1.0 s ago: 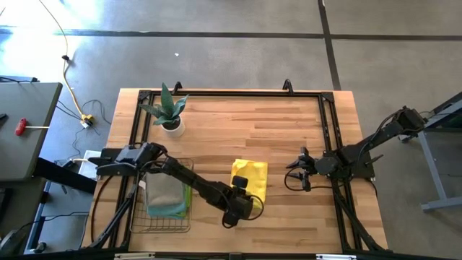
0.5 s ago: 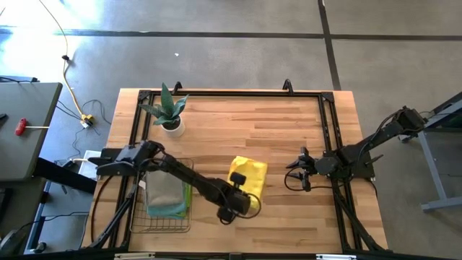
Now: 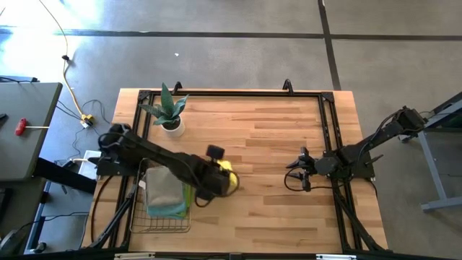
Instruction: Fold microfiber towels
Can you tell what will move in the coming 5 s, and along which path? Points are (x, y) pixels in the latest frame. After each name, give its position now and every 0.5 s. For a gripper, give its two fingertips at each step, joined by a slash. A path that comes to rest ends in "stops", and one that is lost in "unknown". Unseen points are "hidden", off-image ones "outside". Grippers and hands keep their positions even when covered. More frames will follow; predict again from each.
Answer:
yellow microfiber towel: (223, 176) (196, 149) (182, 147) (170, 171) (163, 185) (163, 188) stops
robot's left gripper: (220, 171)/(220, 171) (197, 139)/(197, 139) (180, 138)/(180, 138) (165, 169)/(165, 170) (160, 201)/(160, 201) (160, 208)/(160, 212) (174, 197)/(173, 209) (188, 160)/(188, 171) (190, 145)/(191, 156) (186, 137)/(187, 147) (184, 139)/(185, 148)

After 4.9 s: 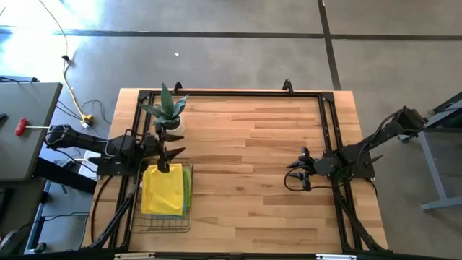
robot's left gripper: (184, 138)/(185, 148) (185, 139)/(187, 148) (186, 140)/(187, 149) (186, 140)/(187, 149) (186, 139)/(187, 149) (186, 139)/(187, 149) (186, 139)/(187, 149) (185, 137)/(187, 146) (181, 122)/(185, 129) stops
robot's right gripper: (286, 174)/(286, 168) (286, 174)/(286, 168) (286, 174)/(286, 168) (287, 172)/(286, 166) (290, 167)/(289, 161) (289, 143)/(290, 139) (295, 125)/(297, 121) (304, 110)/(307, 108) stops

